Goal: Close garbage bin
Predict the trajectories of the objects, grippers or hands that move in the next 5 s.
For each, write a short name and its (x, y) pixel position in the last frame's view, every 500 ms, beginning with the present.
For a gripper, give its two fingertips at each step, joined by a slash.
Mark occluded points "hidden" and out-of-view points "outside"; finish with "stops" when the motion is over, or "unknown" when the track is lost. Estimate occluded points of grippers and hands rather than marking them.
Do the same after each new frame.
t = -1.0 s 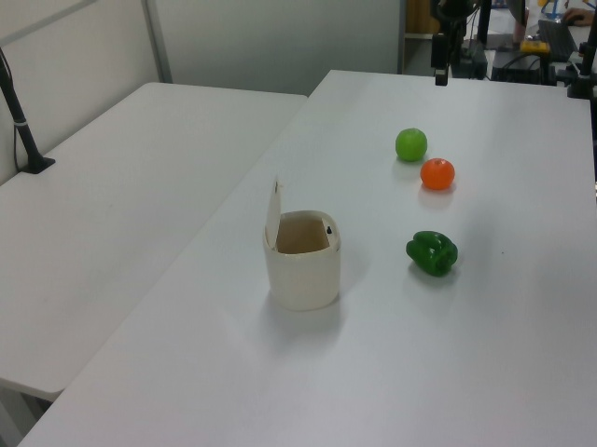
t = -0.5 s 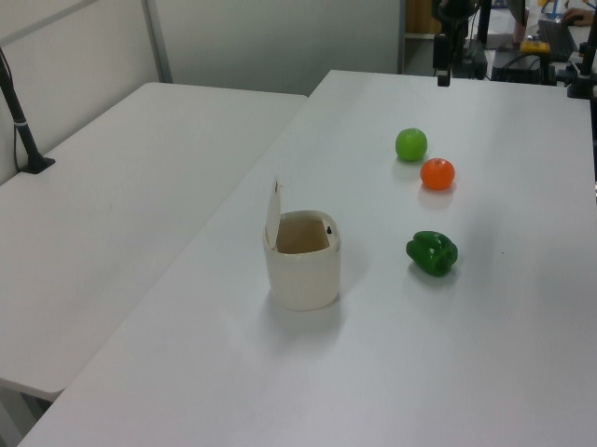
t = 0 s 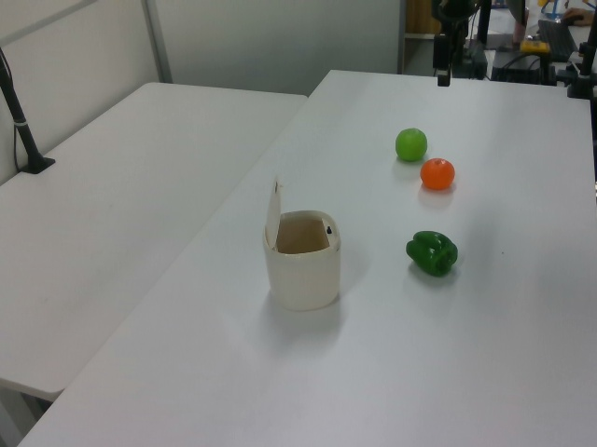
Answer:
cream garbage bin lid: (273, 213) (273, 213) (273, 213) (273, 213) (273, 213) (273, 213) (273, 213) (273, 213) (273, 213) (274, 213) (285, 218)
gripper: (457, 65)/(444, 86) (456, 66)/(444, 86) (451, 80)/(449, 84) (446, 83)/(445, 83) (391, 95)/(391, 95) (343, 110)/(343, 110) (301, 135)/(301, 135) (275, 160)/(275, 161) (259, 181)/(259, 181) (263, 183)/(263, 183) (284, 194)/(284, 195)

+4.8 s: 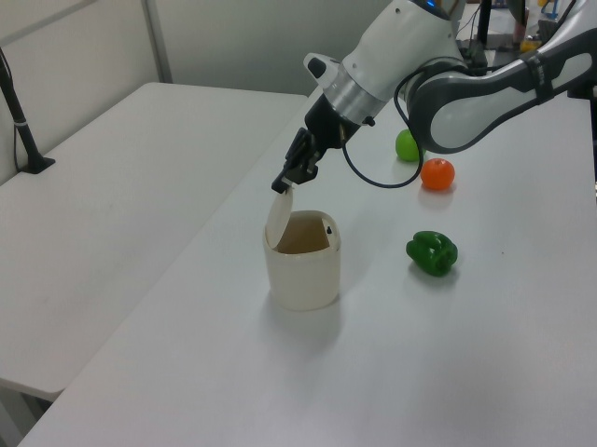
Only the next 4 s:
cream garbage bin lid: (279, 215) (293, 222) (299, 228) stops
gripper: (275, 188)/(275, 188) (300, 205)/(300, 206) (315, 216)/(315, 217) (320, 228)/(320, 228) (319, 227)/(319, 227) (339, 192)/(339, 193) (401, 111)/(401, 111) (446, 85)/(446, 85) (456, 80)/(447, 92)

